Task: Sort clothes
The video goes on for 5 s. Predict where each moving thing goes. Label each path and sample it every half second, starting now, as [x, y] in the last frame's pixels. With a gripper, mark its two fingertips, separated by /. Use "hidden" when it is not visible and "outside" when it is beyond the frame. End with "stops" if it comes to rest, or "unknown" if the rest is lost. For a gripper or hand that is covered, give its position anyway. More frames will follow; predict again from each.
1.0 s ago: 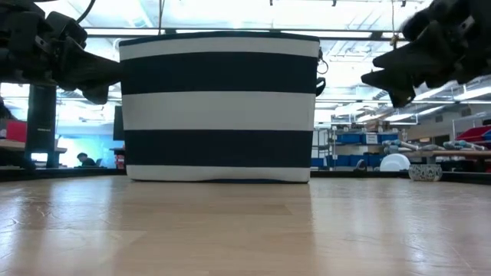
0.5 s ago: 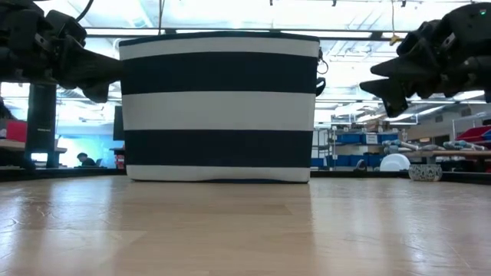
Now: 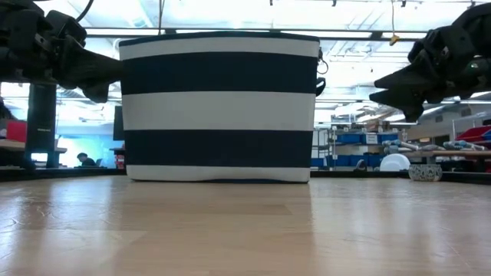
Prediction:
robot's right gripper: [374, 85]/[369, 98] [383, 98]/[381, 107] [388, 114]/[385, 119] stops

